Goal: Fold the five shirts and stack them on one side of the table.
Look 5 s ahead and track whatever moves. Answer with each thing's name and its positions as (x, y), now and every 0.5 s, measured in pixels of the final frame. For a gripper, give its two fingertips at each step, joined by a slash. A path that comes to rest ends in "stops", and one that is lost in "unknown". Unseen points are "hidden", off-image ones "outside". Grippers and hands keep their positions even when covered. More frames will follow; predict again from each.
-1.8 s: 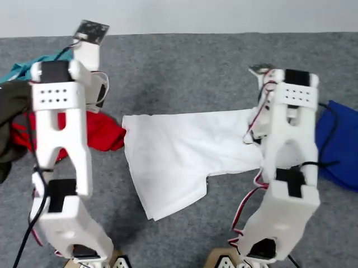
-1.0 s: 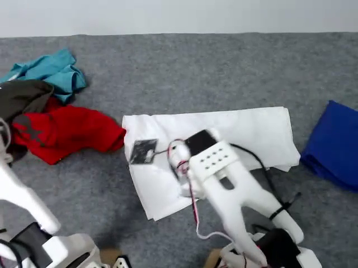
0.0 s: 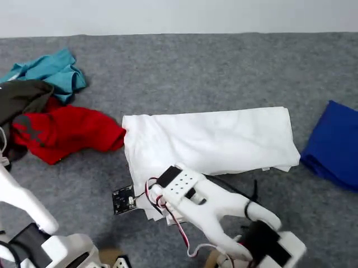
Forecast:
white shirt: (200, 152) (200, 152) (200, 152) (200, 152) (200, 153) (200, 154) (202, 150) (206, 146) (208, 143) stops
right gripper: (171, 213)/(175, 195) (165, 207)/(169, 194) (163, 201)/(165, 195) (164, 203)/(165, 193) (160, 208)/(161, 193) (157, 208)/(158, 199) (158, 190)/(159, 186) (160, 163)/(161, 159) (160, 149)/(162, 143) (166, 140)/(171, 130) (164, 147)/(170, 135)

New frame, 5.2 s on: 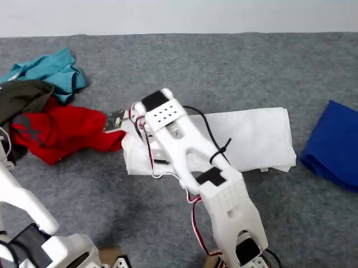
white shirt: (209, 143) (209, 141) (209, 141) (209, 142) (209, 142) (209, 142) (209, 142) (209, 142) (209, 142) (209, 142) (201, 141)
right gripper: (159, 155)/(166, 143) (162, 141)/(167, 132) (168, 134)/(173, 125) (169, 142)/(174, 134) (168, 137)/(173, 128) (207, 114)/(214, 108) (251, 122)/(262, 118) (271, 126)/(282, 124) (276, 129)/(284, 128) (281, 128)/(285, 128) (256, 104)/(261, 103)

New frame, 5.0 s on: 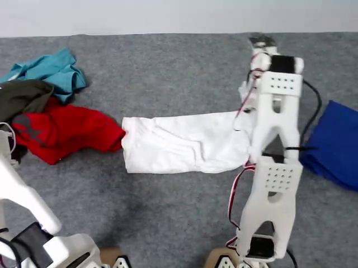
white shirt: (201, 141) (180, 142) (169, 142) (164, 142) (164, 143) (164, 143) (165, 143) (163, 144) (162, 145) stops
right gripper: (256, 104)/(261, 103) (196, 112)/(200, 109) (157, 126)/(160, 123) (140, 136)/(144, 133) (142, 141)/(145, 137) (158, 135)/(162, 132) (175, 129)/(179, 126) (152, 142)/(156, 139) (138, 152)/(141, 149) (140, 157)/(143, 153) (141, 156)/(144, 152)

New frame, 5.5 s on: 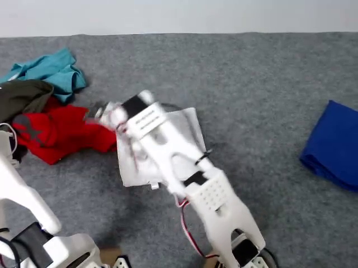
white shirt: (161, 147) (161, 147) (167, 143) stops
right gripper: (142, 155)/(145, 151) (176, 128)/(180, 125) (189, 125)/(193, 122) (153, 134)/(156, 131) (139, 138)/(145, 131) (146, 135)/(156, 125) (164, 140)/(176, 132) (182, 146)/(196, 139) (184, 138)/(201, 133) (182, 133)/(199, 128) (182, 135)/(198, 130)

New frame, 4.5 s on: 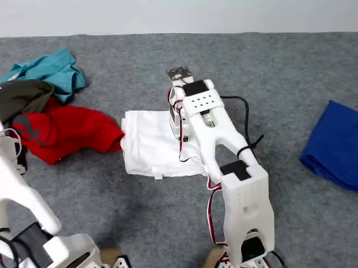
white shirt: (164, 143) (164, 143) (165, 144) (185, 140) (209, 118) (212, 110) stops
left gripper: (10, 165)/(15, 164) (10, 165)/(15, 164) (10, 165)/(15, 164) (10, 165)/(15, 164) (10, 165)/(15, 164) (10, 165)/(15, 164) (15, 163)/(21, 162) (23, 159)/(29, 158) (30, 156)/(36, 155) stops
right gripper: (182, 133)/(199, 128) (182, 135)/(198, 130) (187, 139)/(192, 137) (213, 131)/(218, 129) (236, 111)/(239, 108) (236, 105)/(242, 98) (229, 104)/(238, 101) (222, 103)/(234, 106) (216, 102)/(230, 111) (216, 103)/(229, 112) (219, 104)/(229, 111)

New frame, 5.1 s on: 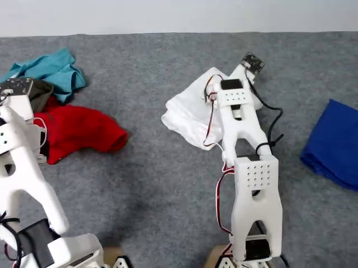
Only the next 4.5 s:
white shirt: (211, 108) (209, 100) (222, 99) (265, 99) (291, 108) (317, 117) (339, 125) (342, 132) (345, 139) (346, 142)
left gripper: (32, 155)/(38, 155) (32, 155)/(38, 155) (32, 155)/(38, 155) (33, 155)/(39, 154) (36, 153)/(42, 152) (40, 151)/(46, 151) (43, 149)/(49, 149) stops
right gripper: (220, 104)/(229, 111) (231, 96)/(235, 99) (243, 85)/(247, 88) (278, 84)/(282, 87) outside outside outside outside outside outside

